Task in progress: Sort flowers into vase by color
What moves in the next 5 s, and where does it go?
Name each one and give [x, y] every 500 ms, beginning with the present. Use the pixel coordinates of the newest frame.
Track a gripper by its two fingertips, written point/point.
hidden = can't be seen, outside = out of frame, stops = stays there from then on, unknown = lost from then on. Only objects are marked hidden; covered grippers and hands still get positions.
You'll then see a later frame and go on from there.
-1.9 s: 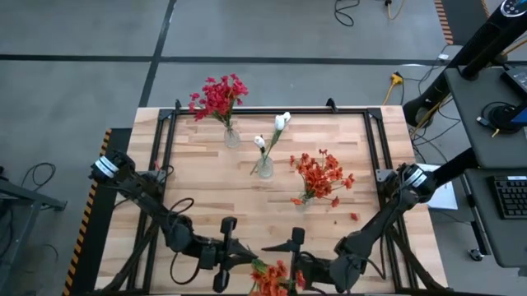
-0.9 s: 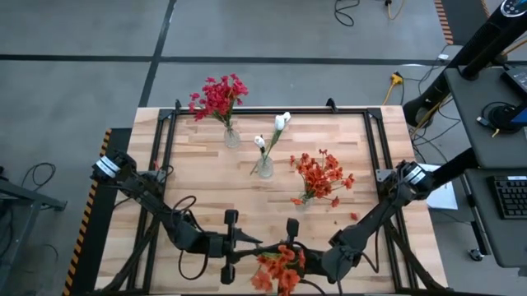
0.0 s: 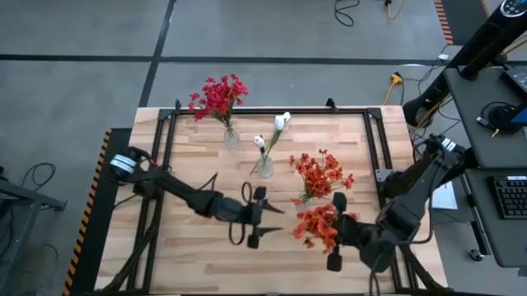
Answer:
orange lily bouquet: [318, 226] [341, 201] [342, 203] [342, 205] [342, 206] [339, 210] [338, 210] [329, 201] [322, 194] [322, 189] [322, 186]
robot's left gripper: [285, 215]/[283, 229] [291, 194]/[290, 210] [291, 187]/[294, 205] [299, 193]/[303, 210] [304, 193]/[307, 211] [306, 193]/[309, 208] stops
robot's right gripper: [304, 226]/[304, 225] [322, 205]/[323, 205] [324, 208]/[324, 207] [323, 213]/[323, 212] [323, 214]/[323, 213] [320, 216]/[320, 215] [320, 215]/[320, 214] [308, 203]/[308, 202] [308, 196]/[308, 195] [309, 186]/[309, 185] [308, 187]/[309, 186]

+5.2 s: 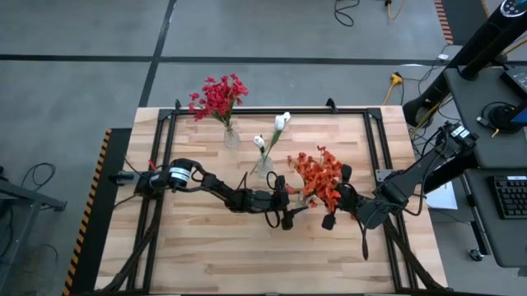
orange lily bouquet: [322, 185] [319, 187] [318, 189] [314, 193] [314, 194] [314, 195] [315, 196] [316, 192] [317, 188] [316, 187] [314, 185]
robot's right gripper: [308, 187]/[309, 186] [305, 192]/[305, 191] [305, 193]/[305, 193] [300, 197]/[301, 196] [299, 200]/[299, 199] [299, 201]/[301, 194] [301, 203]/[304, 193] [304, 202]/[306, 194] [306, 198]/[306, 196] stops

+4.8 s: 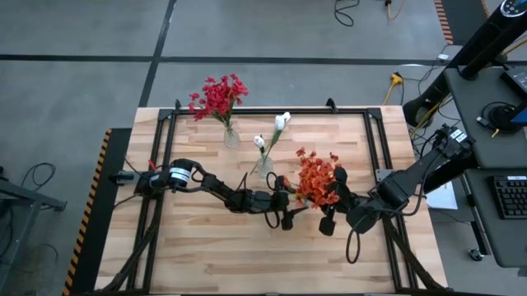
orange lily bouquet: [315, 186] [312, 184] [311, 184] [311, 185] [311, 186] [312, 188] [314, 190] [314, 191] [317, 192] [311, 195] [308, 195]

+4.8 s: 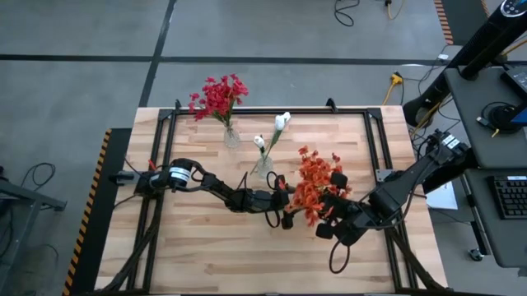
orange lily bouquet: [307, 197] [309, 191] [310, 186] [312, 186] [314, 187] [314, 188] [313, 189] [314, 191] [309, 193] [305, 197] [306, 199]

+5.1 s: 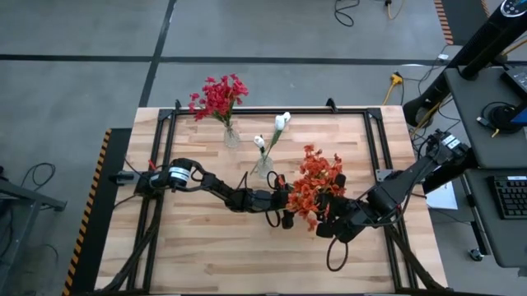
orange lily bouquet: [306, 200] [303, 200] [301, 198] [301, 195] [304, 186] [316, 176] [315, 177] [315, 177] [317, 181] stops
robot's right gripper: [306, 203]/[309, 193] [301, 200]/[304, 191] [302, 195]/[302, 195] [301, 193]/[301, 192] [304, 192]/[304, 191] [308, 189]/[308, 189] [306, 191]/[306, 190] [306, 189]/[306, 189] [305, 196]/[308, 189] [306, 195]/[309, 187] [306, 191]/[307, 191]

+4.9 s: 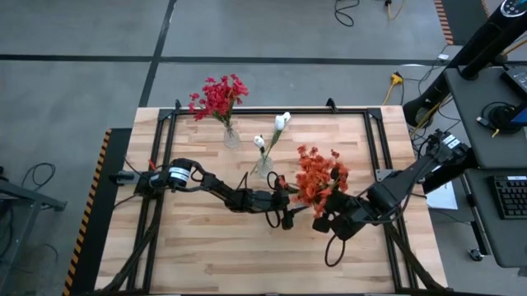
orange lily bouquet: [317, 184] [321, 179] [324, 174] [327, 171] [323, 174] [315, 177] [306, 185] [303, 185] [305, 182] [310, 179] [312, 180]
robot's right gripper: [307, 191]/[307, 191] [309, 188]/[309, 188] [310, 180]/[310, 180] [313, 178]/[313, 178] [310, 181]/[310, 181] [305, 186]/[305, 186] [301, 192]/[301, 191] [300, 189]/[300, 188] [301, 191]/[303, 186] [301, 193]/[304, 185] [304, 193]/[309, 182]

